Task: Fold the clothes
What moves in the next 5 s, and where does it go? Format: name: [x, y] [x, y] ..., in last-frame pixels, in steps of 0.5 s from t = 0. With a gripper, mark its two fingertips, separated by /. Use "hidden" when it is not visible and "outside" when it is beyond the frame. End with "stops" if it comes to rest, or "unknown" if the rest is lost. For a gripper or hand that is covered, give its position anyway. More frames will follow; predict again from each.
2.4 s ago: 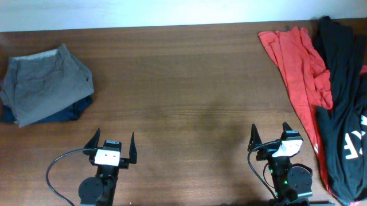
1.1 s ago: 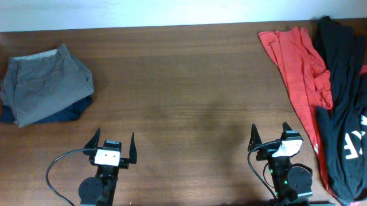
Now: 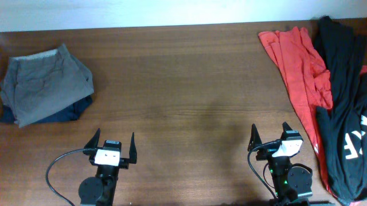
robot's left gripper: [100, 129]/[132, 133] [100, 129]/[132, 133] [101, 131]/[132, 134] [97, 121]/[130, 126] [99, 109]/[131, 114] [99, 108]/[131, 114] stops
robot's right gripper: [254, 125]/[284, 123] [254, 125]/[284, 123] [259, 126]/[289, 126] [267, 126]/[299, 129] [260, 111]/[292, 111] [301, 119]/[327, 132] [308, 127]/[328, 139] [313, 118]/[332, 130] [314, 118]/[332, 129] [320, 122]/[324, 124] [325, 124]/[325, 124]

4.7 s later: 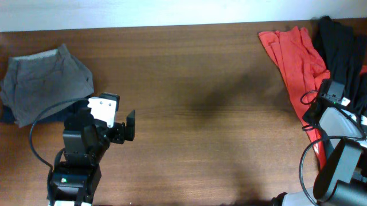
dark Nike T-shirt: [346, 117] [346, 113] [313, 83] [297, 93] [282, 102] [279, 102] stops
robot's left gripper: [100, 106]/[132, 112] [100, 105]/[132, 111] [100, 105]/[132, 111] [101, 106]/[132, 111] [120, 102]/[149, 110] [187, 119]/[208, 130] [212, 129]/[231, 139] [222, 128]/[231, 132] [222, 121]/[222, 121] [223, 131]/[233, 133] [221, 124]/[224, 125]
robot's right gripper: [324, 124]/[324, 124] [332, 103]/[332, 104] [252, 81]/[252, 81] [211, 80]/[218, 77] [248, 77]/[285, 71] [296, 81]/[334, 90] [299, 85]/[337, 95] stops

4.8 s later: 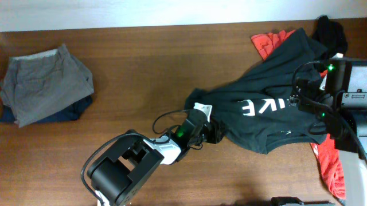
dark Nike T-shirt: [276, 102] [276, 102] [273, 100] [261, 95] [235, 90] [221, 89] [217, 89] [199, 92] [191, 93] stops
robot's left gripper: [221, 127]/[228, 128] [216, 120]/[229, 121] [217, 121]/[224, 121] [198, 120]/[198, 120] [116, 98]/[136, 89] [152, 122]/[173, 118] [168, 119]/[169, 119] [122, 108]/[122, 108] [130, 122]/[147, 115] [173, 154]/[187, 149] [182, 148]/[195, 145]

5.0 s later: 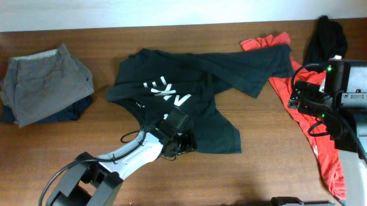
dark Nike T-shirt: [190, 93] [190, 94] [190, 94] [190, 94] [190, 94] [181, 95] [162, 108] [162, 108] [162, 108] [164, 107] [171, 100]
robot's left gripper: [182, 148]/[195, 145] [173, 141]/[173, 141] [166, 144]/[175, 141] [172, 147]/[184, 141] [183, 138]/[183, 138] [153, 147]/[153, 147] [112, 152]/[112, 152] stops
robot's right gripper: [298, 91]/[336, 101] [298, 91]/[336, 101] [298, 91]/[336, 101] [298, 92]/[336, 101] [298, 92]/[336, 101] [298, 92]/[336, 101] [267, 101]/[299, 106] [228, 119]/[253, 117] [221, 127]/[241, 122] [241, 86]/[241, 86] [264, 63]/[284, 67]

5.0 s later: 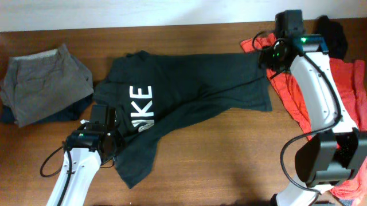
dark Nike T-shirt: [171, 100] [171, 100] [171, 100] [171, 100] [173, 88] [175, 76] [181, 94] [180, 89] [181, 60] [183, 48] [185, 68]
robot's left gripper: [114, 150]/[114, 150] [114, 150]/[114, 150] [114, 150]/[114, 150] [114, 150]/[114, 150] [113, 144]/[113, 144] [46, 76]/[46, 76] outside [46, 22]/[46, 22] outside [97, 71]/[97, 71] [112, 120]/[112, 120]
robot's right gripper: [264, 63]/[284, 67] [258, 103]/[277, 106] [257, 104]/[275, 107] [257, 106]/[274, 109] [267, 116]/[267, 116] [329, 60]/[329, 60] outside [325, 30]/[325, 30] outside [309, 75]/[309, 75] [288, 120]/[289, 120]

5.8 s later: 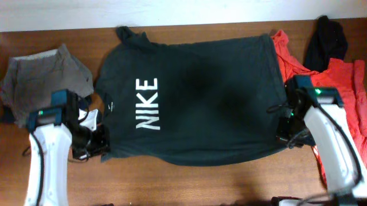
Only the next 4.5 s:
dark Nike T-shirt: [188, 100] [187, 103] [186, 98] [185, 93] [185, 91] stops
robot's left gripper: [110, 151]/[110, 151] [101, 153]/[101, 153] [102, 123]/[102, 123] [106, 102]/[106, 102] [107, 98]/[107, 98] [107, 95]/[107, 95] [100, 97]/[114, 91] [102, 107]/[117, 100] [100, 113]/[113, 107] [100, 113]/[113, 107]
robot's right gripper: [291, 144]/[291, 144] [297, 146]/[297, 146] [287, 120]/[287, 121] [278, 103]/[279, 103] [277, 93]/[278, 93] [280, 89]/[282, 90] [277, 93]/[280, 95] [274, 101]/[277, 102] [274, 103]/[277, 104] [273, 106]/[276, 107]

